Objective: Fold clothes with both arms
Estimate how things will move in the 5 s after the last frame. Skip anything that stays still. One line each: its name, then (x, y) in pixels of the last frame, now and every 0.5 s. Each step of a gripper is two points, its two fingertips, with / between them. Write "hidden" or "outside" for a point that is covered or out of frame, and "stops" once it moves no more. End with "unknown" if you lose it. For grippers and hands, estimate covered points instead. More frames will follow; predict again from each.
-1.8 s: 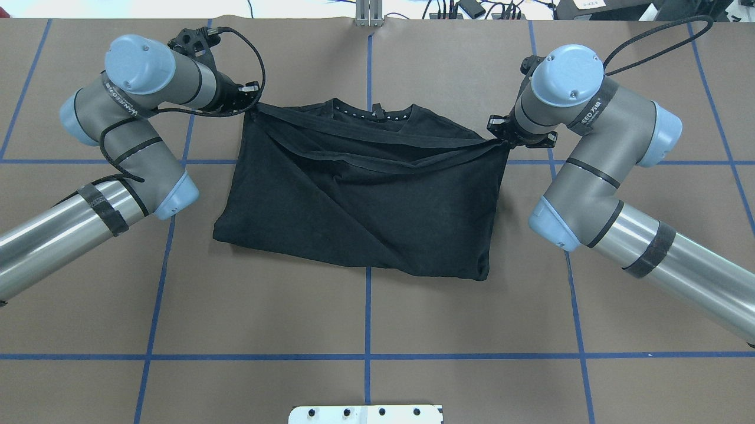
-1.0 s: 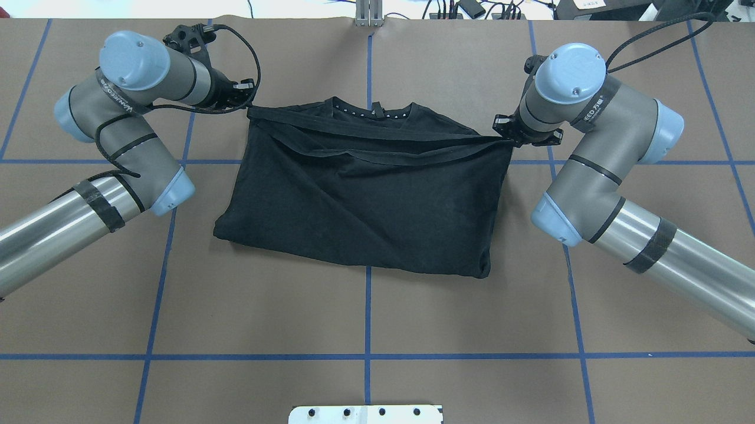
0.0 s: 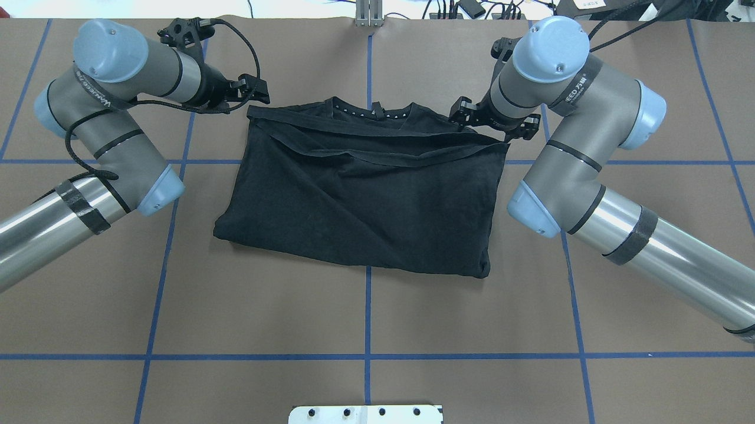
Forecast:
black t-shirt: (367, 190) (367, 190) (367, 190) (367, 190) (367, 189) (367, 186) (359, 172) (344, 152) (335, 142) stops
robot's left gripper: (232, 108)/(268, 100) (227, 151)/(263, 144) (210, 211)/(246, 208) (212, 235)/(247, 234) (229, 238)/(237, 238) (230, 229)/(231, 229) (211, 159)/(212, 159) (210, 84)/(212, 84) (215, 53)/(217, 54) (176, 10)/(207, 22) (156, 22)/(192, 36)
robot's right gripper: (461, 128)/(504, 138) (450, 134)/(493, 142) (451, 136)/(494, 143) (451, 136)/(494, 143) (450, 136)/(494, 143) (451, 136)/(494, 143) (452, 137)/(495, 143) (451, 137)/(494, 143) (451, 137)/(495, 143) (448, 140)/(491, 146) (432, 140)/(471, 144)

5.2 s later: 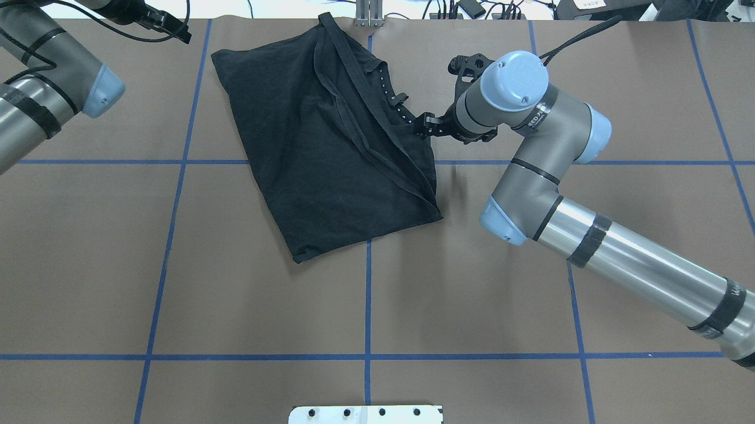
black t-shirt: (333, 141) (333, 141) (333, 141) (333, 141) (333, 141) (335, 143) (341, 150) (345, 174) (347, 199) (358, 214) (365, 224)
robot's left gripper: (153, 25)/(189, 39) (146, 33)/(181, 48) (146, 37)/(180, 53) (143, 40)/(177, 56) (143, 40)/(178, 55) (143, 40)/(178, 55) (143, 41)/(178, 55) (146, 45)/(181, 60) (150, 52)/(185, 67) (153, 58)/(188, 70) (154, 72)/(188, 83)
robot's right gripper: (423, 136)/(462, 140) (413, 140)/(450, 145) (406, 155)/(442, 160) (406, 171)/(438, 175) (411, 175)/(434, 178) (422, 177)/(425, 178) (433, 188)/(436, 188) (408, 235)/(410, 235) (403, 284)/(405, 284) (431, 303)/(433, 303) (425, 292)/(443, 292)

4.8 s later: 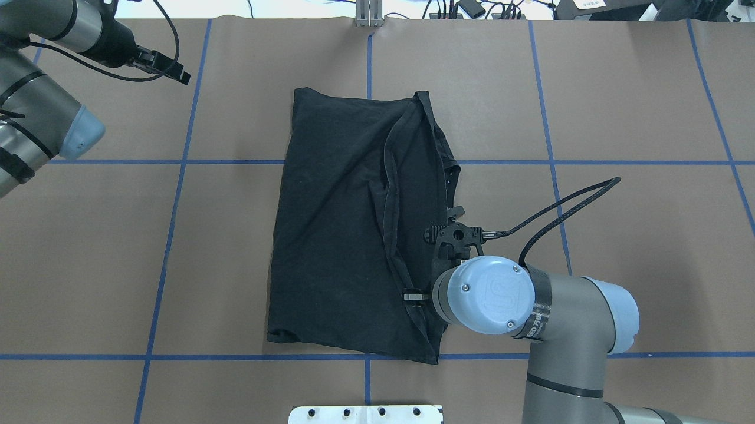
robot's left gripper: (155, 69)/(189, 80) (155, 76)/(188, 87) (158, 83)/(191, 93) (158, 83)/(191, 93) (159, 82)/(191, 93) (159, 83)/(192, 93) stops
robot's right gripper: (430, 299)/(437, 299) (404, 289)/(448, 286) (400, 328)/(441, 307) (415, 341)/(440, 323) (417, 342)/(436, 327) (419, 341)/(434, 330) (421, 338)/(431, 331) (425, 330)/(425, 330) (449, 335)/(449, 335) (454, 371)/(454, 371) (442, 350)/(468, 344)

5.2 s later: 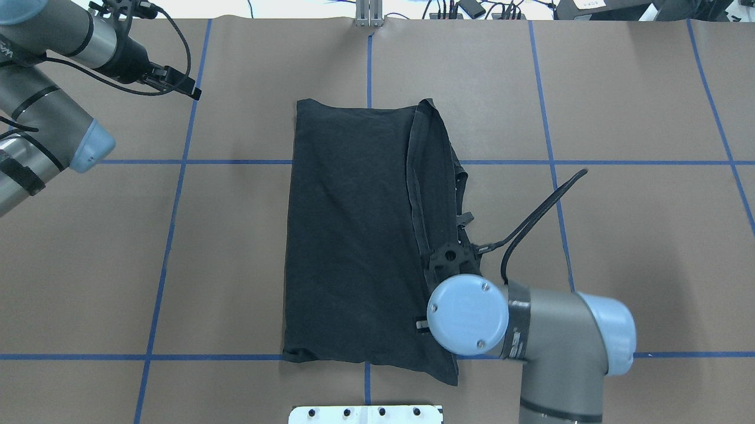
robot's left gripper: (168, 88)/(201, 97) (201, 145)/(235, 146) (246, 241)/(283, 234) (269, 328)/(306, 313) (273, 344)/(307, 324) (277, 353)/(312, 334) (287, 353)/(315, 338) (286, 353)/(313, 339) (290, 352)/(311, 341) (301, 347)/(303, 346) (301, 347)/(303, 346)
robot's right gripper: (438, 323)/(481, 316) (435, 285)/(488, 289) (452, 285)/(500, 301) (456, 291)/(497, 317) (453, 287)/(491, 317) (450, 293)/(489, 322) (449, 296)/(488, 325) (447, 300)/(486, 328) (446, 301)/(486, 329) (444, 317)/(484, 343) (444, 334)/(484, 356)

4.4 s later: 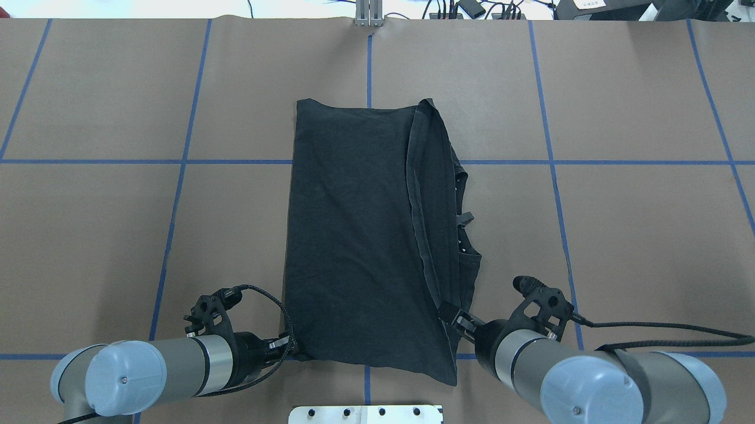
black t-shirt: (375, 238) (375, 238) (375, 238) (375, 238) (375, 238) (375, 238) (375, 238) (375, 238) (376, 241) (374, 264) (374, 262)
robot's left gripper: (301, 347)/(303, 346) (301, 347)/(303, 346) (302, 347)/(304, 346) (303, 347)/(305, 346) (303, 347)/(305, 346) (304, 347)/(306, 347) (304, 348)/(306, 347) (304, 347)/(306, 347) (305, 351)/(307, 350) (297, 363)/(299, 362) (290, 356)/(292, 355)
robot's right gripper: (445, 311)/(485, 338) (444, 334)/(484, 356) (444, 331)/(485, 350) (426, 319)/(467, 337) (425, 315)/(466, 332) (428, 317)/(467, 332) (437, 322)/(453, 328) (445, 324)/(447, 325) (445, 325)/(447, 326) (447, 349)/(449, 350) (457, 331)/(459, 332)

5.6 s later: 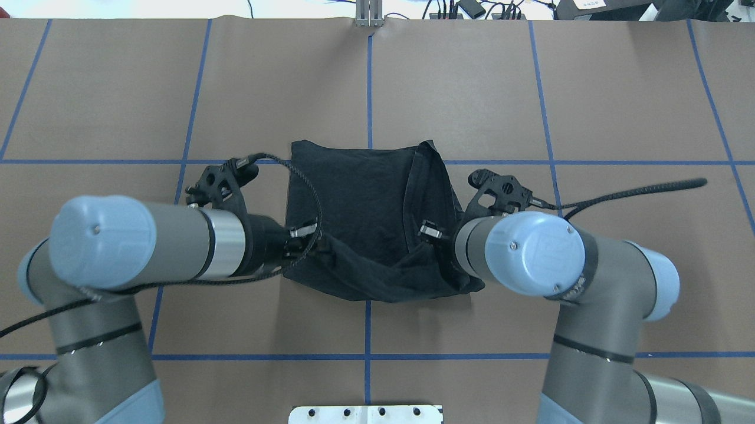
black t-shirt: (375, 221) (377, 216) (378, 209) (375, 204) (374, 202) (374, 201) (374, 199) stops
robot's left gripper: (325, 252)/(328, 251) (320, 188)/(322, 188) (314, 159)/(316, 158) (305, 151)/(308, 151) (281, 133)/(316, 124) (264, 128)/(305, 121) (264, 128)/(304, 121) (261, 129)/(302, 122) (263, 132)/(304, 125) (261, 136)/(302, 129) (212, 129)/(254, 132)
robot's right gripper: (440, 246)/(442, 247) (440, 208)/(442, 208) (443, 187)/(445, 188) (431, 169)/(433, 170) (420, 145)/(441, 154) (374, 183)/(418, 197) (370, 227)/(399, 233) (402, 186)/(402, 186) (411, 126)/(411, 126) (432, 104)/(434, 105) (468, 114)/(505, 115)

